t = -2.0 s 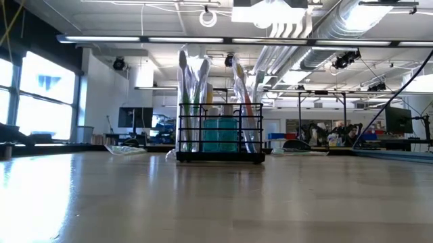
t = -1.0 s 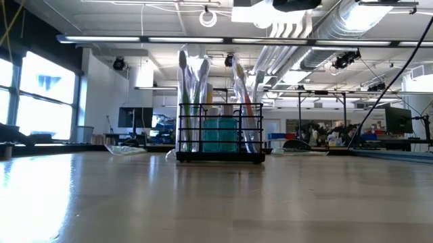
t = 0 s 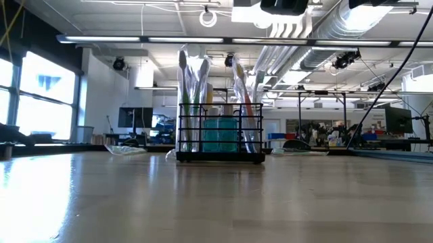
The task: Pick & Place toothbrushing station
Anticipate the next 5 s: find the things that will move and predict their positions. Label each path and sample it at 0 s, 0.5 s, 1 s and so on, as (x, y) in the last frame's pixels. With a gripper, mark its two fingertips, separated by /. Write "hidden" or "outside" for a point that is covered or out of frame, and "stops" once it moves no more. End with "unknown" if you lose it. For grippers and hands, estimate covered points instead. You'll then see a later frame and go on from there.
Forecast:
wrapped teal toothbrush: hidden hidden hidden (284, 7) (270, 33) (256, 59) (253, 74) (252, 89) (252, 103) (252, 107) (253, 107)
robot's left gripper: outside outside outside outside (192, 1)/outside (207, 21)/(202, 13) (211, 25)/(208, 18) (210, 28)/(208, 22) (207, 37)/(202, 32) (208, 39)/(202, 34) (207, 41)/(200, 35)
robot's right gripper: outside outside outside outside (263, 34)/(263, 35) (248, 64)/(248, 64) (246, 82)/(246, 83) (246, 90)/(247, 91) (247, 101)/(249, 105) (248, 99)/(252, 108) (250, 97)/(254, 105)

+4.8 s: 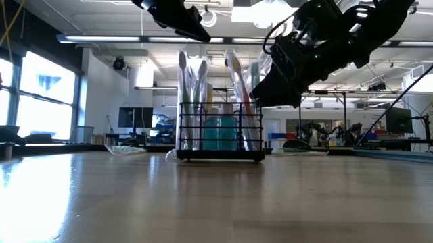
wrapped teal and white toothbrush: (299, 153) (299, 153) (299, 153) (299, 153) (299, 153) (299, 153) (299, 153) (299, 153) (302, 153) (301, 137) (302, 85)
robot's left gripper: (208, 40)/(201, 35) (207, 41)/(200, 35) (208, 38)/(203, 31) (187, 14)/(182, 3) (166, 8)/outside outside (153, 2)/outside (150, 5)/outside (150, 2)/outside outside outside
robot's right gripper: (248, 97)/(252, 105) (254, 94)/(258, 102) (262, 87)/(266, 96) (290, 60)/(291, 69) (300, 75)/(301, 78) (296, 125)/(296, 125) (290, 144)/(286, 142) (294, 156)/(290, 155) (294, 160)/(293, 159) (290, 150)/(290, 150) (285, 80)/(285, 80)

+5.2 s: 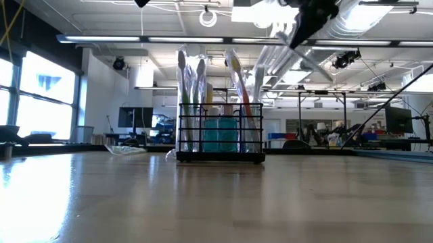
wrapped teal and white toothbrush: (304, 57) (343, 15) (314, 19) (284, 23) (257, 29) (246, 46) (247, 71) (252, 92) (249, 96) stops
robot's right gripper: (292, 50)/(292, 50) outside outside outside (256, 0)/(256, 0) (240, 38)/(240, 38) (244, 59)/(244, 59) (249, 72)/(249, 72) (242, 84)/(242, 84) (240, 85)/(241, 86) (242, 60)/(247, 72)

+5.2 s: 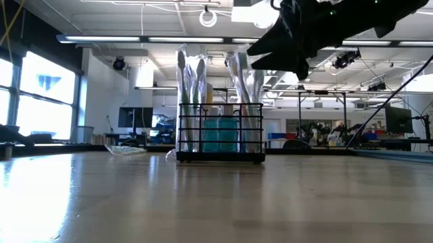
wrapped green toothbrush: (126, 150) (126, 150) (126, 150) (126, 150) (126, 150) (126, 150) (126, 150) (127, 150) (125, 146) (106, 121) (133, 26)
robot's left gripper: outside outside outside (140, 71)/(147, 64) (113, 107)/(122, 106) (116, 130)/(126, 130) (112, 146)/(121, 147) (103, 158)/(110, 160) (101, 158)/(101, 158) (85, 121)/(86, 121) (116, 45)/(116, 45)
robot's right gripper: (246, 53)/(250, 65) outside/(261, 13) outside outside outside (290, 5)/(289, 14) (286, 13)/(284, 22) (286, 12)/(284, 23) (286, 12)/(284, 23) (288, 19)/(286, 29) outside/(285, 1)

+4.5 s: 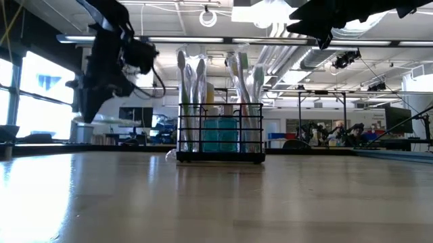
wrapped green toothbrush: (106, 121) (133, 26) hidden hidden hidden hidden hidden hidden hidden hidden hidden
robot's left gripper: (85, 121)/(86, 121) (116, 45)/(116, 45) outside outside outside outside outside outside outside outside outside
robot's right gripper: (288, 19)/(286, 29) outside/(285, 1) outside outside outside outside outside outside outside outside outside

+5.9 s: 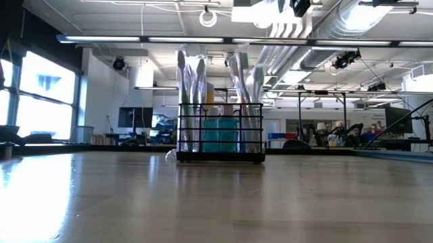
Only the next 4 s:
wrapped green toothbrush: (281, 1) (281, 3) (281, 4) (283, 5) (267, 3) hidden (140, 3) (185, 17) (191, 47)
robot's left gripper: outside outside outside outside outside outside outside outside (195, 18)/(195, 18)

